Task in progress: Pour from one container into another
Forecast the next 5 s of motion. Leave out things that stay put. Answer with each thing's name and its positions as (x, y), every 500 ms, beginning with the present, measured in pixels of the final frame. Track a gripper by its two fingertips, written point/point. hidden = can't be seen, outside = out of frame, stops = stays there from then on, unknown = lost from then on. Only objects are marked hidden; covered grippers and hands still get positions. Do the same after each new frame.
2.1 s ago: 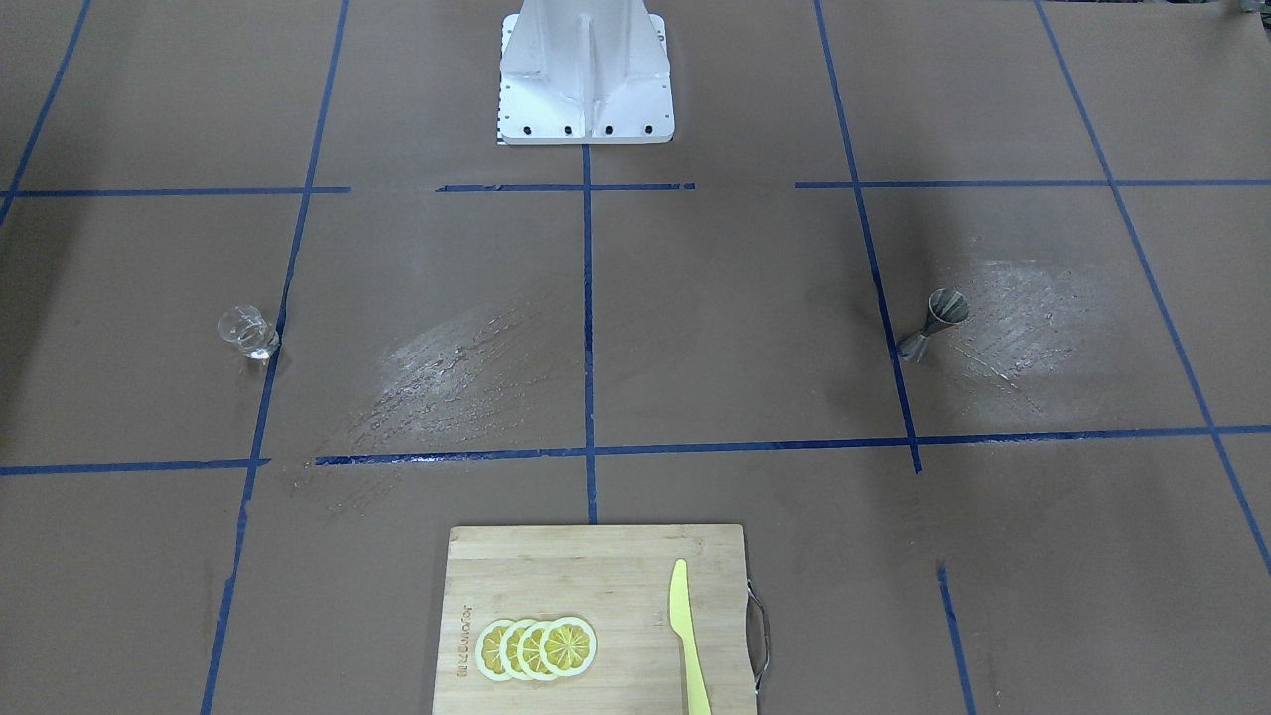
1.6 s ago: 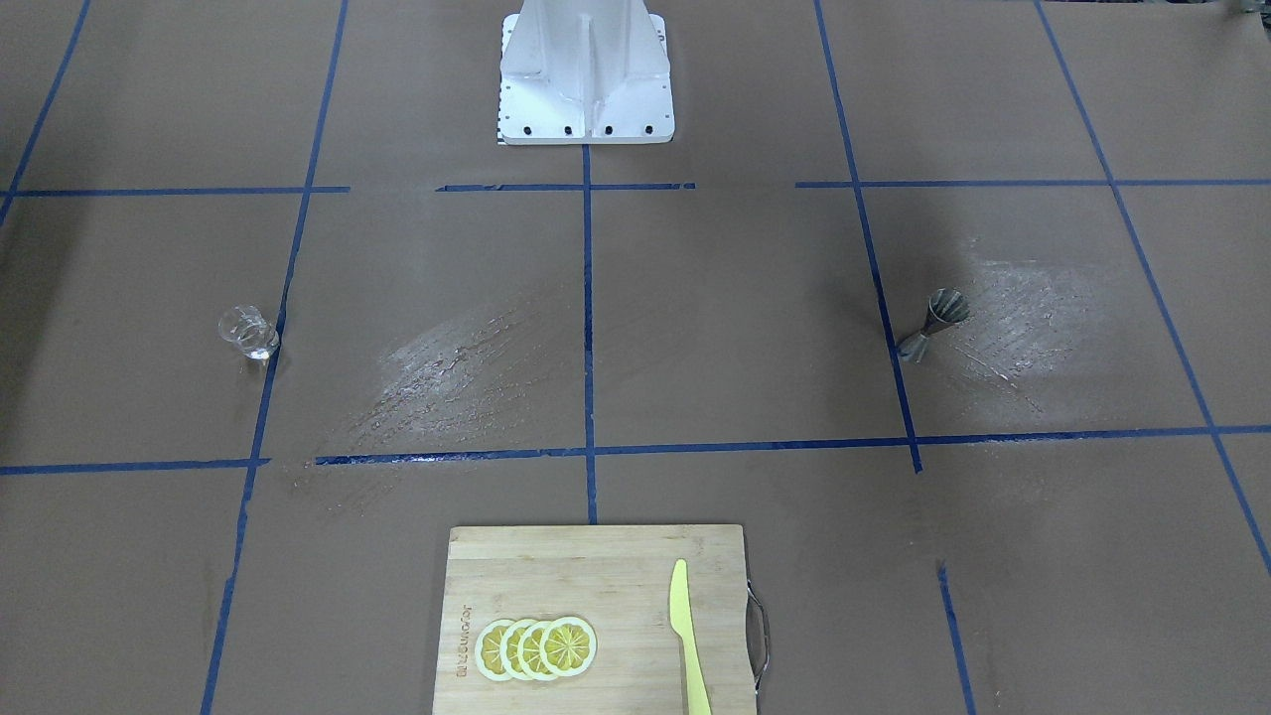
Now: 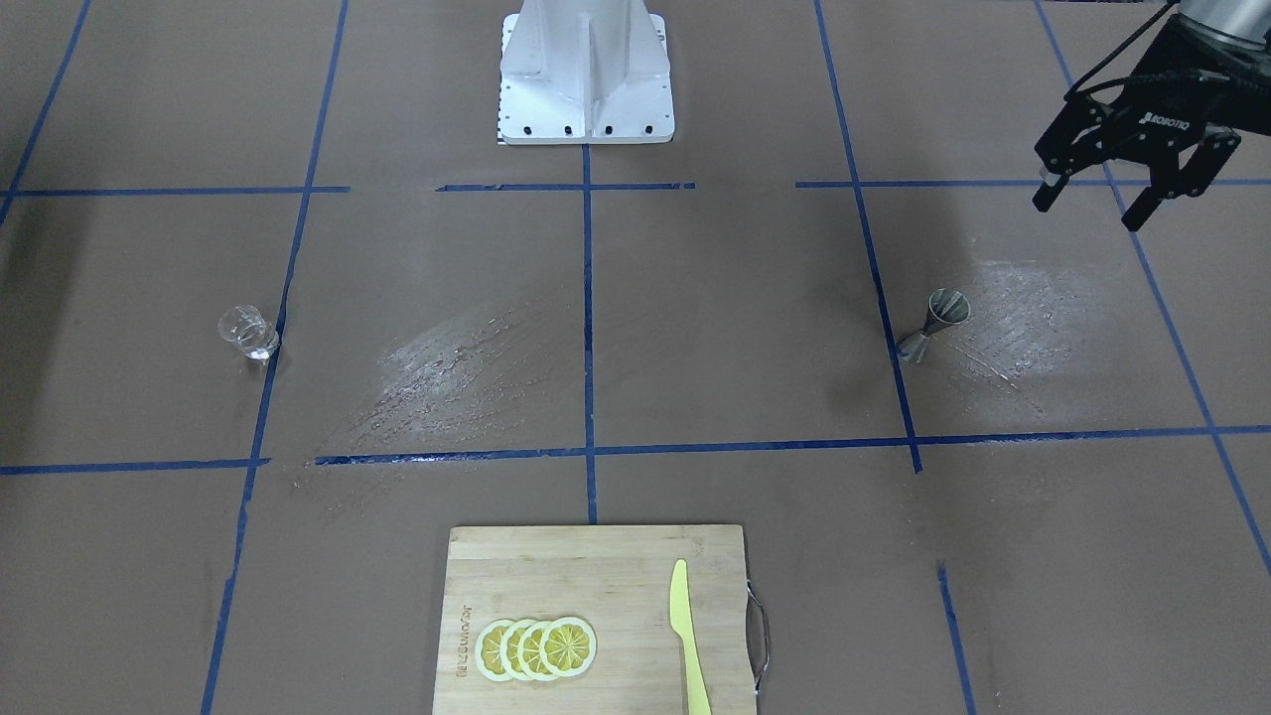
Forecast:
robot's left gripper: (1125, 229)/(1041, 211) (1039, 191)/(962, 184) (933, 188)/(865, 190) (921, 200)/(857, 208) (942, 239)/(879, 251) (937, 266)/(875, 281) (955, 291)/(893, 309) (969, 312)/(910, 332) (952, 325)/(900, 343) (955, 334)/(911, 350) (957, 340)/(919, 354)
robot's right gripper: outside outside outside outside (2, 223)/outside (42, 223)/outside (68, 228)/outside (87, 234)/outside (90, 235)/(3, 235) stops

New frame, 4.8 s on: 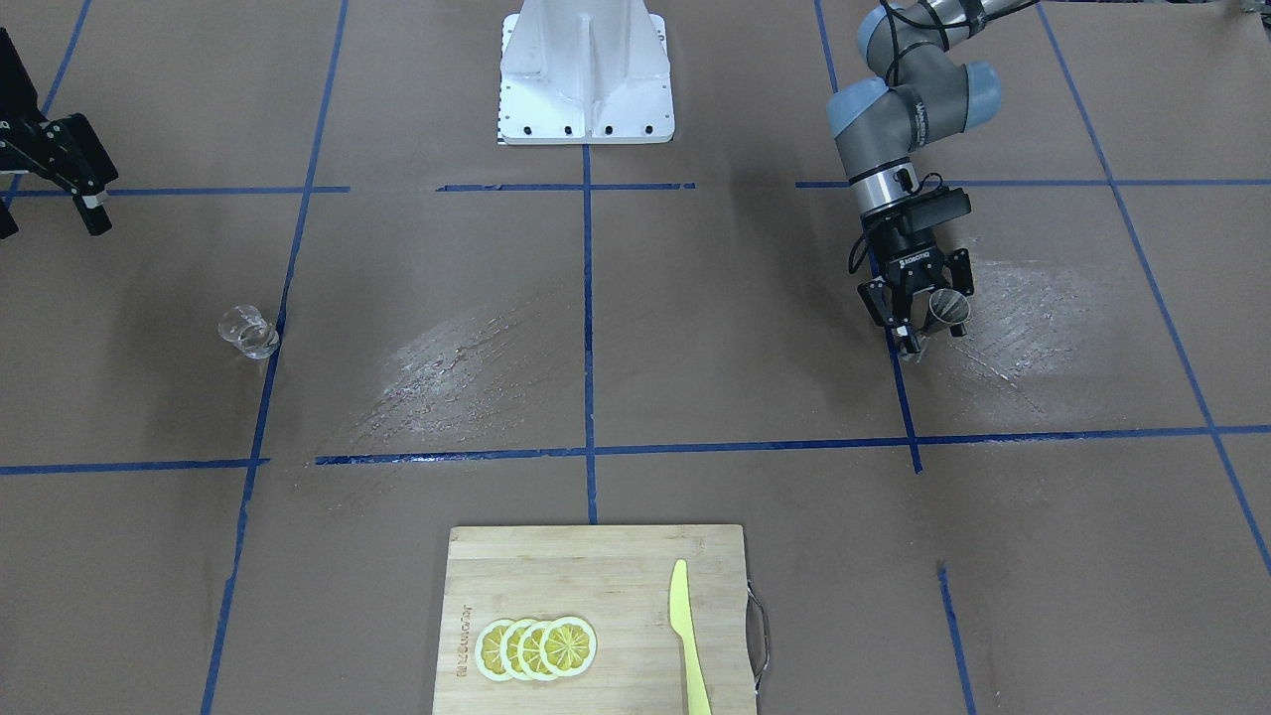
steel double-cone jigger: (933, 324) (936, 324) (930, 312) (917, 292) (893, 282) (862, 278) (841, 281) (819, 284) stops
robot's left gripper: (959, 337)/(917, 353) (950, 349)/(929, 357) (941, 340)/(926, 344) (919, 327)/(902, 329) (871, 317)/(854, 315) (857, 318)/(839, 315) (821, 323)/(804, 320) stops
robot's right gripper: (98, 234)/(10, 236) (98, 234)/(10, 236) (98, 234)/(11, 236) (101, 239)/(11, 240) (137, 242)/(46, 243) (215, 250)/(131, 250) (238, 268)/(159, 270) (273, 310)/(198, 310) (283, 330)/(210, 330) stops

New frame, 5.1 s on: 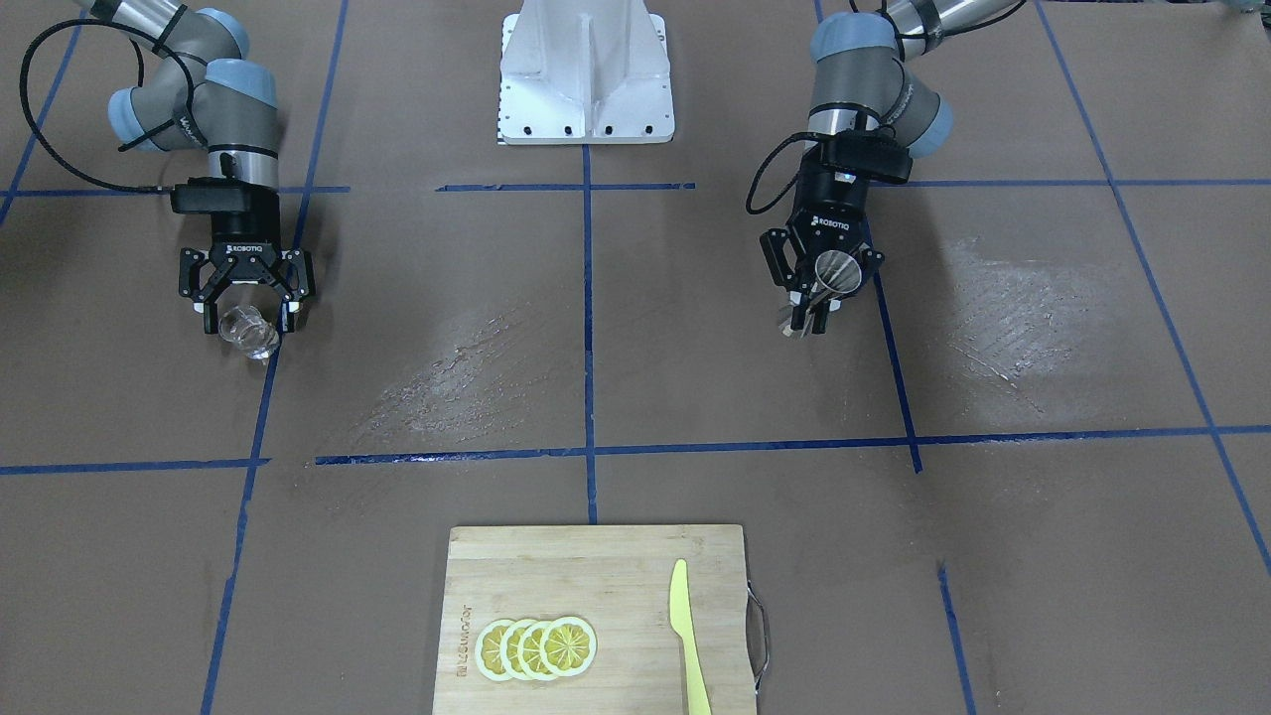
small clear glass cup: (248, 332) (248, 332) (250, 332) (253, 332) (262, 328) (279, 319) (300, 304) (322, 289) (346, 276) (372, 265) (398, 256)
steel double-cone jigger: (820, 292) (820, 293) (820, 293) (819, 292) (817, 291) (785, 278) (720, 253) (656, 228) (605, 226) (575, 261) (549, 292)
robot's left gripper: (816, 332)/(799, 329) (816, 334)/(799, 331) (815, 334)/(798, 331) (813, 334)/(796, 330) (812, 332)/(795, 329) (809, 329)/(792, 326) (732, 305)/(715, 300) (640, 264)/(625, 257) (594, 258)/(580, 250) (564, 299)/(551, 291) (549, 333)/(535, 325)
robot's right gripper: (284, 337)/(213, 336) (281, 343)/(215, 342) (280, 349)/(214, 348) (283, 353)/(221, 352) (281, 357)/(242, 357) (295, 347)/(254, 349) (309, 334)/(263, 339) (345, 316)/(298, 326) (376, 298)/(330, 310) (408, 282)/(362, 294) (430, 282)/(386, 295)

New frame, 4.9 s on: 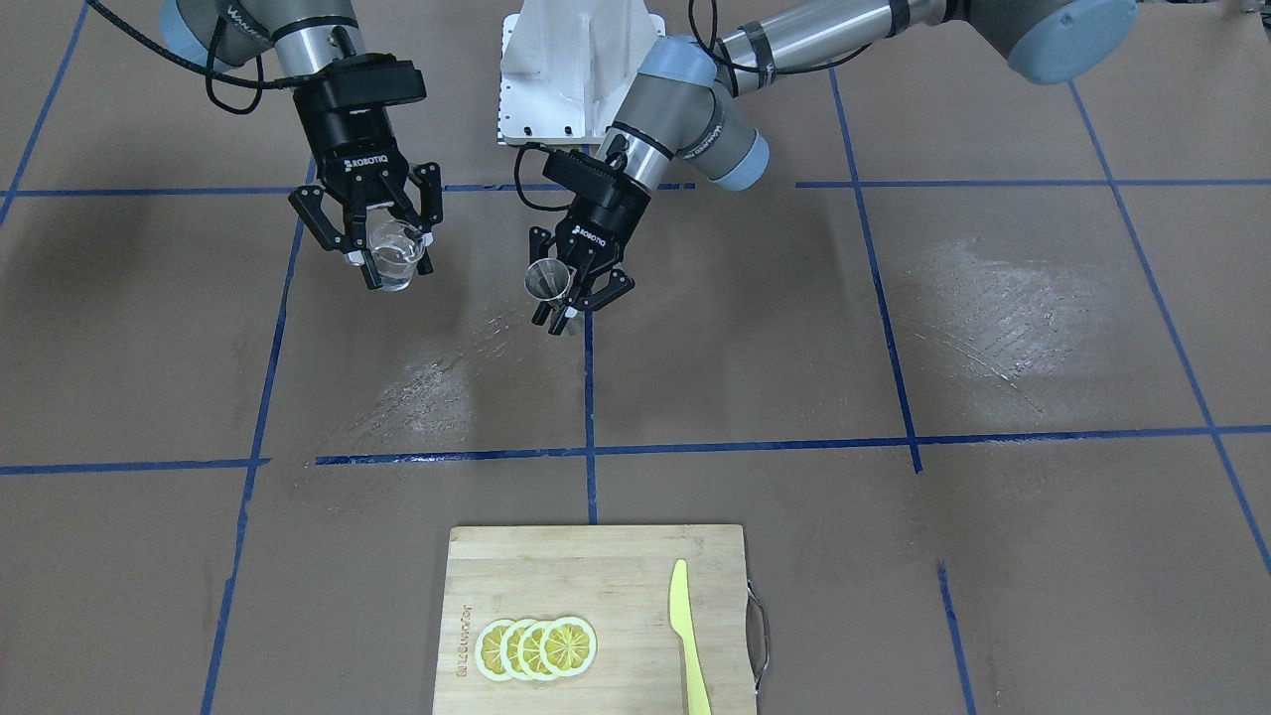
small clear glass cup: (395, 256) (421, 256) (447, 256) (461, 258) (461, 263) (461, 268) (466, 267) stops
steel double-cone jigger: (550, 292) (544, 293) (538, 294) (533, 294) (530, 293) stops
robot's left gripper: (551, 331)/(538, 323) (538, 336)/(525, 328) (534, 333)/(521, 325) (529, 331)/(516, 322) (526, 329)/(513, 321) (524, 329)/(511, 320) stops
robot's right gripper: (425, 282)/(380, 295) (468, 278)/(426, 290) (479, 280)/(440, 292) (490, 290)/(452, 301) (482, 297)/(445, 308) (482, 302)/(448, 312) (489, 299)/(457, 307) (496, 296)/(469, 301) stops

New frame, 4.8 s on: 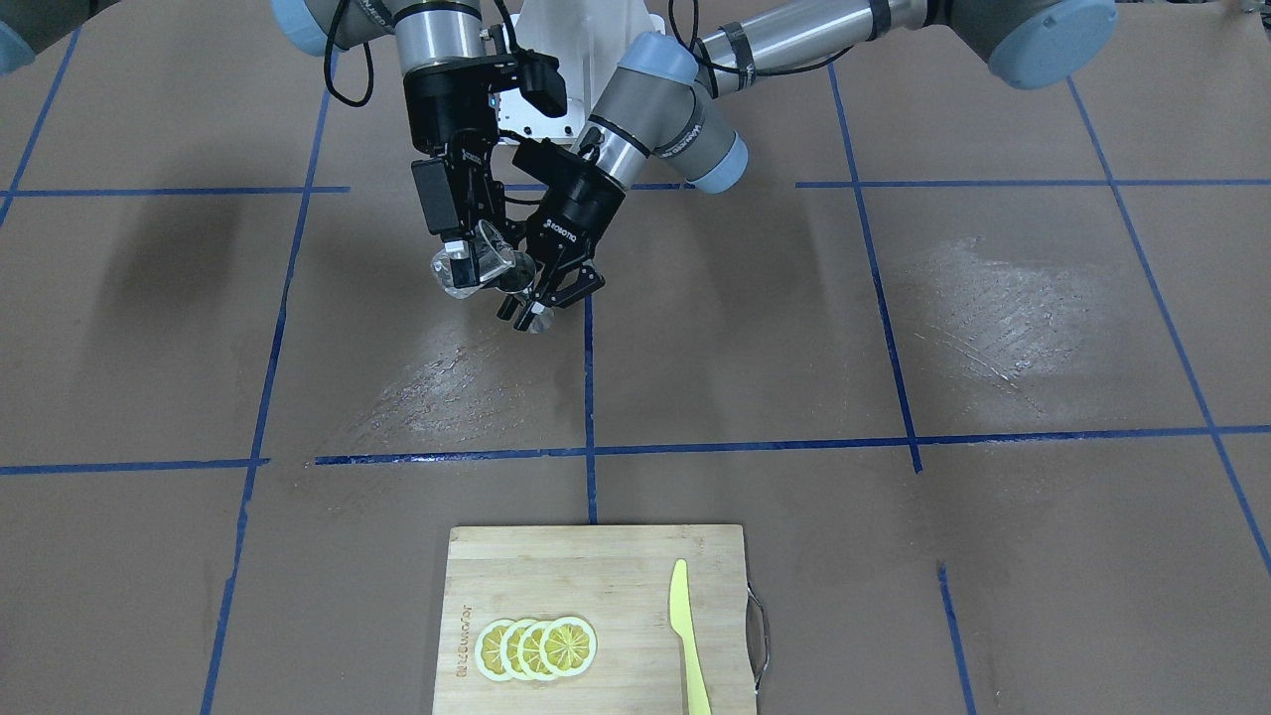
small clear glass cup: (473, 260) (469, 260) (471, 258) (473, 256) (473, 256) (458, 255) (437, 254) (413, 253) (373, 262) (306, 288) (254, 310)
steel double-cone jigger: (522, 290) (521, 290) (520, 289) (520, 288) (519, 288) (518, 287) (530, 291) (562, 304) (625, 318) (738, 334) (847, 336)
robot's left gripper: (517, 326)/(504, 317) (515, 326)/(502, 317) (516, 327)/(503, 319) (515, 326)/(501, 318) (512, 324)/(499, 315) (510, 322)/(497, 313) (516, 331)/(502, 321) (536, 346)/(522, 336) (599, 356)/(584, 346) (699, 391)/(682, 383) (848, 379)/(829, 373)
robot's right gripper: (489, 297)/(469, 297) (484, 298)/(467, 296) (480, 298)/(464, 295) (490, 294)/(471, 291) (491, 294)/(466, 292) (483, 293)/(450, 291) (461, 292)/(421, 291) (443, 288)/(393, 289) (409, 300)/(354, 300) (336, 328)/(285, 325) (273, 349)/(224, 342)

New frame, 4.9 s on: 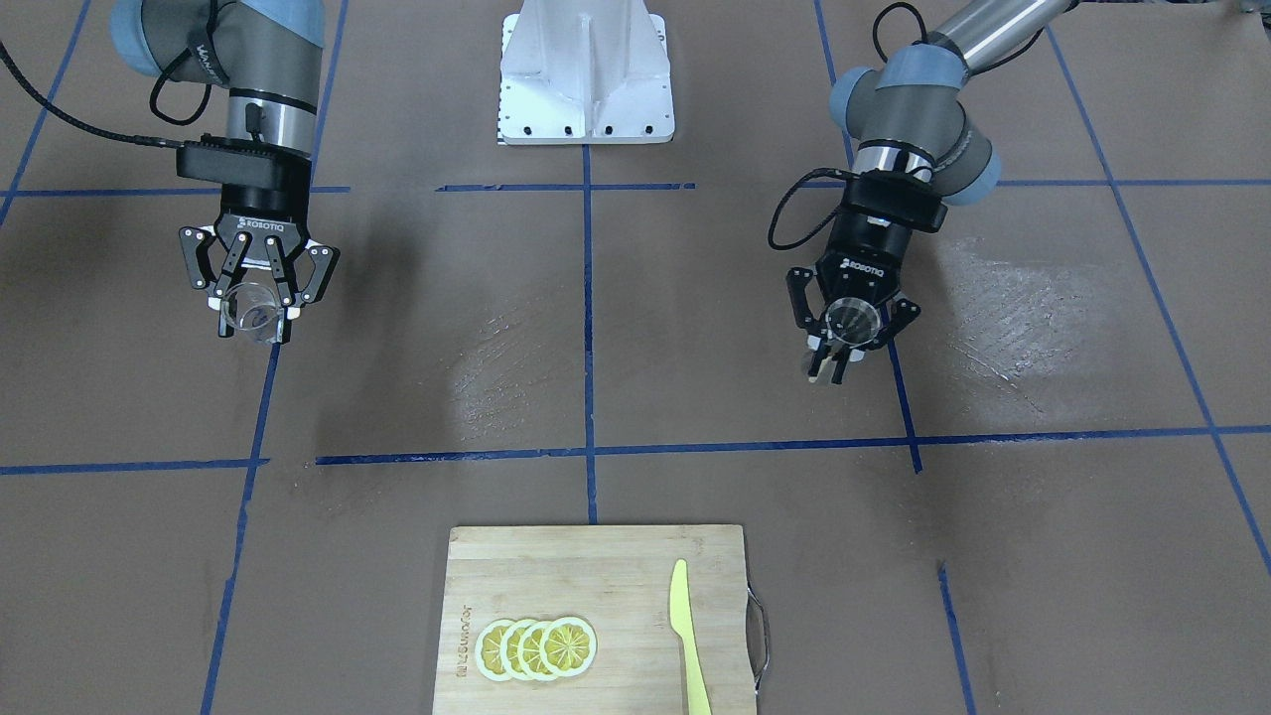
small clear glass cup: (256, 310) (235, 315) (214, 320) (196, 324) stops
steel double-cone jigger: (842, 338) (881, 322) (921, 307) (954, 295) (956, 298) (954, 300) (947, 300) (941, 303) stops
robot's left gripper: (832, 382)/(813, 376) (962, 356)/(945, 354) (961, 339)/(946, 339) (956, 330)/(941, 332) (964, 334)/(949, 336) (956, 335)/(941, 337) (950, 334)/(935, 336) (950, 332)/(929, 335) (951, 331)/(925, 334) (963, 325)/(911, 331) (944, 315)/(879, 320)
robot's right gripper: (277, 348)/(228, 341) (256, 352)/(208, 345) (234, 355)/(189, 352) (215, 356)/(171, 356) (213, 357)/(170, 356) (213, 358)/(170, 356) (217, 358)/(174, 356) stops

